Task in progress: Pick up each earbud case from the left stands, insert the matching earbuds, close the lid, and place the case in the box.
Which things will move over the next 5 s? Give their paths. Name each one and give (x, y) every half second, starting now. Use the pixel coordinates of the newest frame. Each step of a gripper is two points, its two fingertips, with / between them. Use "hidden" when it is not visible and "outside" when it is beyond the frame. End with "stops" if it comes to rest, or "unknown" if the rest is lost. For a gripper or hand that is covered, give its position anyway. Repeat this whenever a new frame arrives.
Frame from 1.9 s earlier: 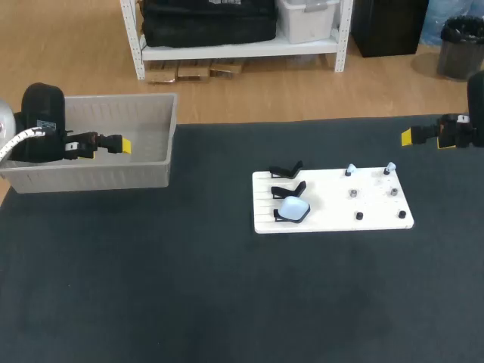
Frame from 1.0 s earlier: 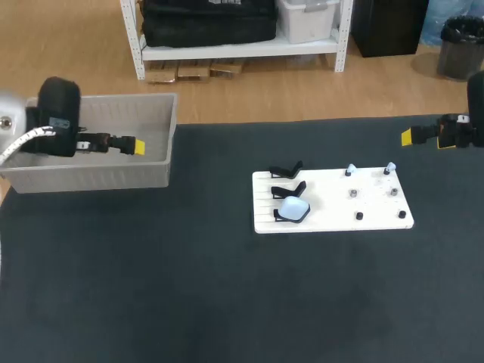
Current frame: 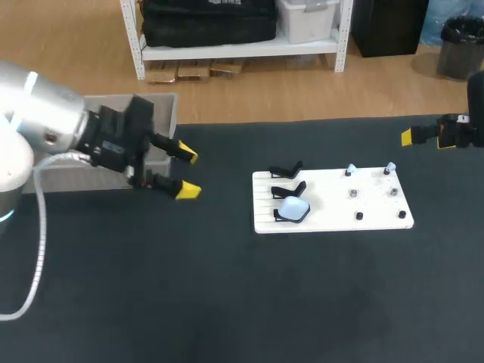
light blue earbud case: (294, 208) (294, 208) (294, 208) (294, 208) (294, 208) (294, 208) (294, 208) (294, 208) (294, 207) (285, 196) (273, 182)
robot's left gripper: (193, 158)/(196, 189) (234, 176)/(231, 211) (256, 185)/(256, 211) (265, 195)/(266, 217) (276, 200)/(278, 217) (282, 202)/(284, 218) (287, 202)/(288, 218) (288, 204)/(290, 217) (289, 206)/(290, 215) (283, 197)/(284, 206) (265, 173)/(266, 182)

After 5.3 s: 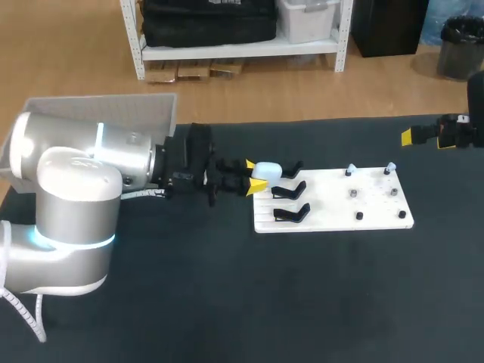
light blue earbud case: (266, 174) (273, 171) (281, 167) (288, 164) (291, 163) stops
robot's left gripper: (263, 174)/(265, 183) (266, 170)/(268, 180) (280, 163)/(281, 173) (285, 164)/(287, 173) (290, 162)/(291, 171) stops
robot's right gripper: (405, 143)/(438, 146) (405, 143)/(438, 146) (403, 146)/(437, 149) (382, 160)/(414, 157) (367, 170)/(398, 163) (340, 178)/(371, 171) (312, 179)/(344, 173) (301, 176)/(333, 171) (298, 173)/(331, 170) (299, 171)/(332, 169) (300, 166)/(333, 164)

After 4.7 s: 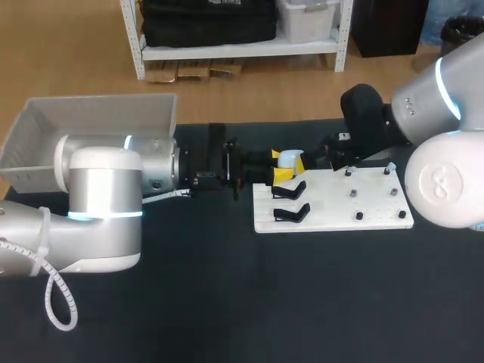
robot's right gripper: (300, 171)/(333, 168) (299, 161)/(333, 160) (342, 141)/(376, 132) (373, 157)/(412, 142) (384, 169)/(420, 155) (391, 173)/(412, 162) (387, 174)/(402, 166) (386, 172)/(398, 166) (387, 172)/(397, 167) (389, 174)/(399, 168) (392, 171)/(397, 168)

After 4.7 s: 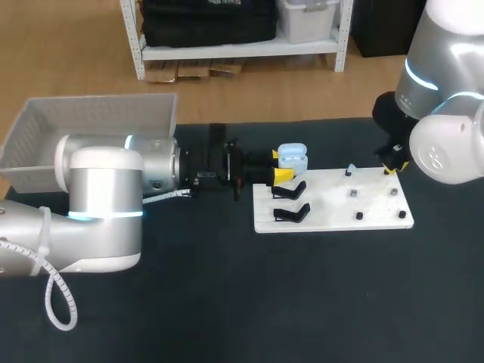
light blue earbud: hidden hidden hidden (353, 163) (330, 163) (313, 162) (304, 157) (301, 156) (301, 154) (299, 152) (298, 152)
robot's right gripper: (391, 173)/(397, 169) (394, 165)/(400, 162) (386, 166)/(393, 164) (339, 171)/(349, 168) (337, 173)/(347, 170) (309, 167)/(318, 167) (303, 162)/(312, 162) (301, 159)/(311, 161) (302, 158)/(310, 161) (297, 153)/(305, 156) (298, 155)/(306, 157)

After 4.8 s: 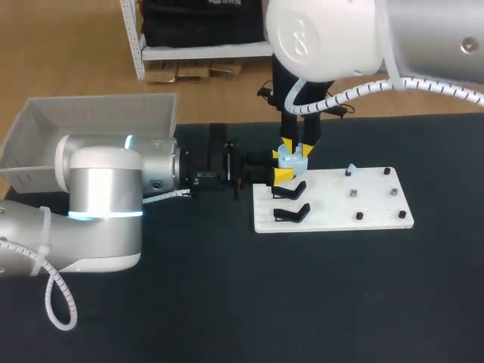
robot's right gripper: (298, 155)/(306, 157) (297, 155)/(305, 157) (296, 154)/(304, 156) (298, 155)/(306, 157) (298, 156)/(306, 158) (298, 159)/(306, 161) (290, 149)/(311, 154) (336, 136)/(360, 140) (362, 143)/(396, 149) (350, 167)/(381, 172) (351, 168)/(373, 171)

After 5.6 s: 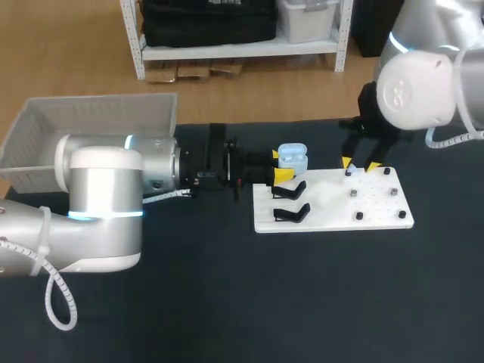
light blue earbud: (351, 169) (351, 169) (352, 169) (352, 169) (353, 169) (356, 165) (365, 146) (340, 139) (322, 141) (308, 152) (288, 148)
robot's right gripper: (347, 168)/(365, 172) (347, 171)/(361, 174) (347, 172)/(358, 174) (349, 172)/(360, 174) (350, 173)/(357, 174) (351, 169)/(359, 170) (368, 150)/(376, 151) (346, 136)/(355, 136) (322, 144)/(332, 144) (305, 157)/(314, 155) (285, 153)/(294, 151)

